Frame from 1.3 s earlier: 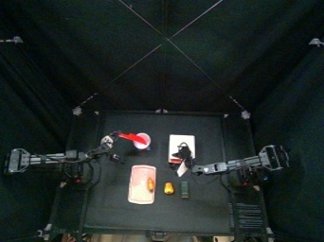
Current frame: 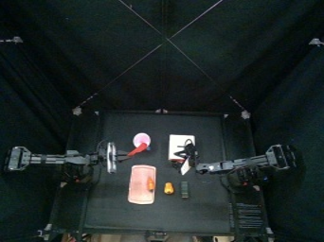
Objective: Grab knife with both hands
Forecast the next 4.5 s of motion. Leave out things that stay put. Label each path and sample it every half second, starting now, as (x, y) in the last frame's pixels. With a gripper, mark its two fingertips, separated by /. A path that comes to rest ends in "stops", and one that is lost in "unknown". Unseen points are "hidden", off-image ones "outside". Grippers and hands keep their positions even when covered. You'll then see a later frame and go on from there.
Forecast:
red plastic knife: (137, 150) (143, 159) (145, 161) (146, 163) (147, 165) (147, 167) (147, 168) (148, 168) stops
left gripper: (130, 155)/(129, 153) (133, 163)/(133, 161) (134, 165)/(134, 163) (135, 167)/(134, 165) (136, 169)/(136, 167) (137, 170)/(137, 168) stops
right gripper: (174, 154)/(170, 162) (177, 153)/(170, 160) (175, 151)/(169, 158) (169, 153)/(166, 161) (164, 158)/(161, 166) (160, 162)/(158, 170) (160, 164)/(158, 170) (161, 165)/(159, 170) (162, 167)/(161, 170) (163, 168)/(163, 171)

